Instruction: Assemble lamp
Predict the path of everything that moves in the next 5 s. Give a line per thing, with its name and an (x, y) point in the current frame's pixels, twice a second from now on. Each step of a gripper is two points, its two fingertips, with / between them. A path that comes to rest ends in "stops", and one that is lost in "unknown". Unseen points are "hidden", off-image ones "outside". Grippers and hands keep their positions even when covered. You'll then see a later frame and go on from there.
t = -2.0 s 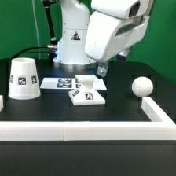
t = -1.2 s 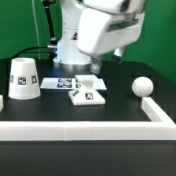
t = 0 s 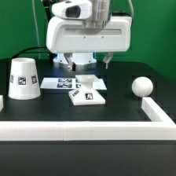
white square lamp base: (87, 92) (87, 92) (87, 92) (87, 92) (87, 92) (85, 92) (87, 93) (103, 100) (119, 107) (131, 113) (135, 115)
gripper: (74, 70)/(101, 69) (74, 73)/(99, 71) (73, 76)/(98, 74) (73, 80)/(97, 78) (73, 85)/(97, 82) (76, 85)/(94, 83) (79, 86)/(97, 84) (93, 93)/(113, 90) (112, 101)/(135, 99) (122, 107)/(146, 106) (124, 109)/(152, 107)

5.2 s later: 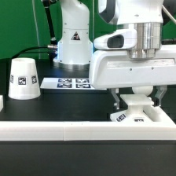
gripper: (122, 109)/(153, 107) (116, 99)/(147, 97) (120, 75)/(148, 74) (127, 77)/(154, 77) (126, 74)/(152, 75) (121, 76)/(147, 76) (121, 73)/(147, 74) (121, 71)/(147, 72) (125, 75)/(151, 76) (127, 75)/(153, 76) (132, 78)/(158, 79)

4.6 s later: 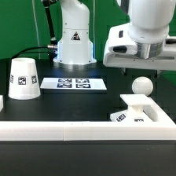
white light bulb: (142, 87) (142, 87) (142, 87) (142, 87) (141, 87) (136, 81) (132, 72) (126, 68) (118, 69) (115, 70) (117, 68)
gripper: (129, 75)/(155, 77) (132, 78)/(158, 80) (131, 83)/(156, 84) (130, 90)/(154, 92) (131, 91)/(151, 93) (125, 84)/(146, 84) (119, 73)/(142, 70) (112, 77)/(135, 74) (107, 74)/(131, 71) (103, 62)/(128, 63) (103, 67)/(127, 68)

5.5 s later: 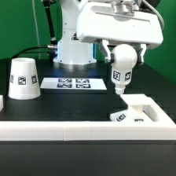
white square lamp base: (136, 115) (136, 115) (136, 115) (136, 115) (136, 115) (136, 115) (135, 114) (133, 113) (131, 112) stops
white light bulb: (123, 67) (122, 67) (137, 56) (136, 59) (136, 63) (139, 67) (141, 71) (138, 75) (134, 76) stops
gripper: (113, 63)/(136, 65) (112, 63)/(135, 65) (126, 51)/(151, 53) (125, 54)/(149, 57) (126, 56)/(150, 59) (130, 62)/(153, 64) (134, 66)/(157, 68) (126, 70)/(149, 72) (125, 71)/(147, 73) (122, 71)/(149, 73) (123, 56)/(150, 59)

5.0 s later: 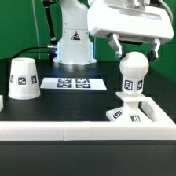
white square lamp base: (131, 112) (131, 112) (131, 112) (131, 112) (131, 112) (134, 111) stops
white light bulb: (134, 76) (134, 76) (135, 76) (135, 76) (134, 76) (136, 76) stops
gripper: (123, 56)/(150, 59) (121, 61)/(148, 62) (123, 69)/(149, 65) (122, 73)/(148, 69) (123, 73)/(145, 70) (124, 72)/(151, 70) (124, 71)/(151, 72) (127, 70)/(149, 72) (132, 69)/(144, 74) (130, 69)/(147, 75) (126, 69)/(153, 70)

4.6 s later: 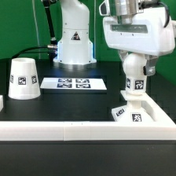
gripper: (129, 69)/(148, 74) (125, 69)/(154, 70) (125, 70)/(159, 67) (126, 71)/(156, 67) (131, 72)/(148, 67) (136, 73)/(141, 67) (139, 74)/(133, 68) (138, 75)/(134, 69) (136, 75)/(136, 69) (130, 73)/(146, 70) (128, 72)/(151, 71)

